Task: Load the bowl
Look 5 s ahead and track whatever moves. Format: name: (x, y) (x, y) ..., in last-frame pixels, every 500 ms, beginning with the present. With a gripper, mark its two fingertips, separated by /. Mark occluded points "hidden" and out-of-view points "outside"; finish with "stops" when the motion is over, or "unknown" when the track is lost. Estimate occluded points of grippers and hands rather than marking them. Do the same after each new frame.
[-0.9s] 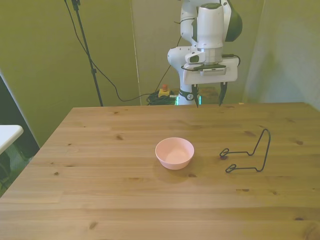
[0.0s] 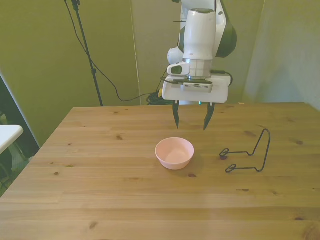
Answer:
pink bowl: (174, 154) (174, 154) (174, 154) (174, 154) (173, 152) (190, 146) (211, 142) (232, 140) (246, 141) (247, 144) (247, 146)
gripper: (179, 125)/(203, 126) (182, 150)/(206, 153) (178, 153)/(201, 157) (183, 154)/(197, 156) (189, 155)/(191, 155) (207, 145)/(207, 145) (231, 133)/(231, 133) (251, 131)/(251, 131) (261, 129)/(261, 129) (258, 131)/(258, 131) (257, 132)/(257, 132)

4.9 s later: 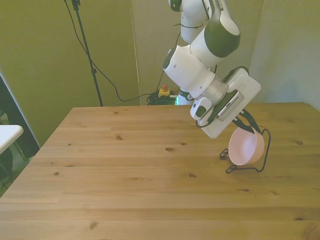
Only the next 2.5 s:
gripper: (256, 132)/(256, 132) (260, 132)/(260, 132) (260, 136)/(260, 136) (258, 137)/(258, 136) (249, 133)/(258, 124) (211, 113)/(235, 104)

